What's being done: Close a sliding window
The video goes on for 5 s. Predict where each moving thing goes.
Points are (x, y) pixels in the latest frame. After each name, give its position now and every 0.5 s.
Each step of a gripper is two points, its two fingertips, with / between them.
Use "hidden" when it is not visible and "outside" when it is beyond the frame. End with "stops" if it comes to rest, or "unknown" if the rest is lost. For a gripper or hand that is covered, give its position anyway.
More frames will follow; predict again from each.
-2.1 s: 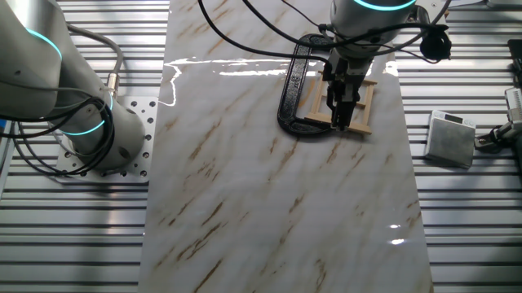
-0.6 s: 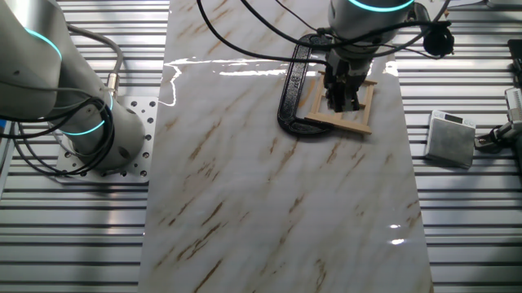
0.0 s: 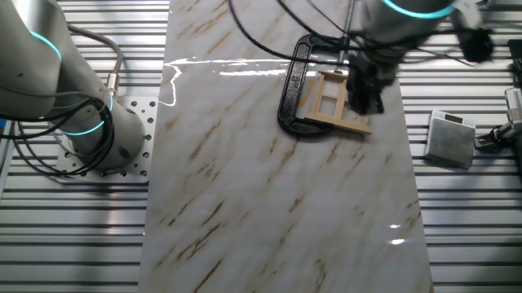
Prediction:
gripper: (350, 107)/(350, 107) (366, 126)/(366, 126) (366, 140)/(366, 140) (369, 151)/(369, 151) (369, 155)/(369, 155) (369, 155)/(369, 155) (368, 152)/(368, 152) (374, 128)/(374, 128) (374, 109)/(374, 109) (371, 102)/(371, 102) (371, 102)/(371, 102)

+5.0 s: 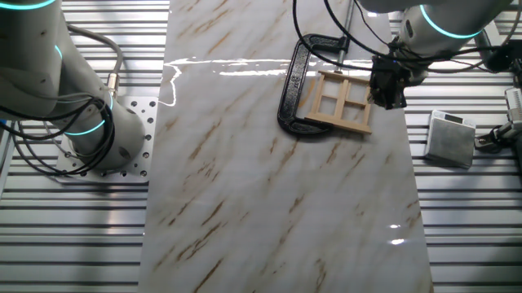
gripper: (371, 102)/(371, 102) (366, 96)/(366, 96) (369, 87)/(369, 87) (370, 80)/(370, 80) (364, 81)/(364, 81) (363, 82)/(363, 83) (360, 80)/(360, 92) (359, 72)/(359, 102) (356, 77)/(359, 106) stops

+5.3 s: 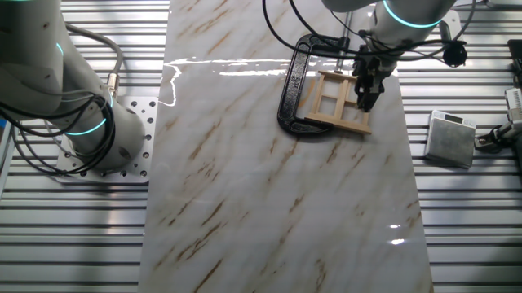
gripper: (356, 77)/(358, 107) (364, 81)/(362, 110) (367, 91)/(365, 117) (366, 92)/(366, 118) (363, 92)/(364, 119) (363, 94)/(362, 115) (364, 84)/(361, 106) (367, 78)/(364, 100) (365, 75)/(362, 97) stops

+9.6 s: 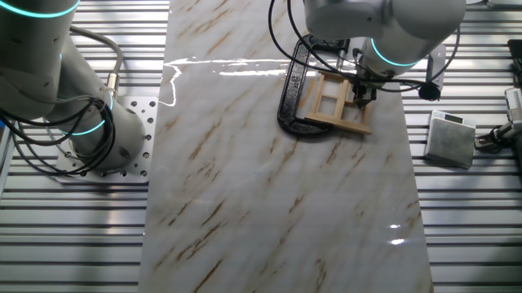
wooden sliding window sash: (356, 94) (356, 97) (355, 103) (355, 104) (354, 110) stops
gripper: (359, 78)/(357, 100) (358, 80)/(355, 103) (355, 85)/(353, 107) (353, 89)/(352, 111) (351, 92)/(350, 115) (351, 97)/(350, 120) (354, 93)/(353, 117) (359, 93)/(362, 116) (361, 93)/(366, 116) (362, 96)/(365, 113) (362, 108)/(364, 115)

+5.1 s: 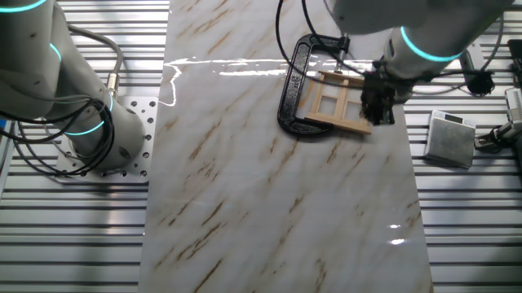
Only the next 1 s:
gripper: (363, 115)/(363, 117) (363, 147)/(363, 147) (362, 151)/(362, 151)

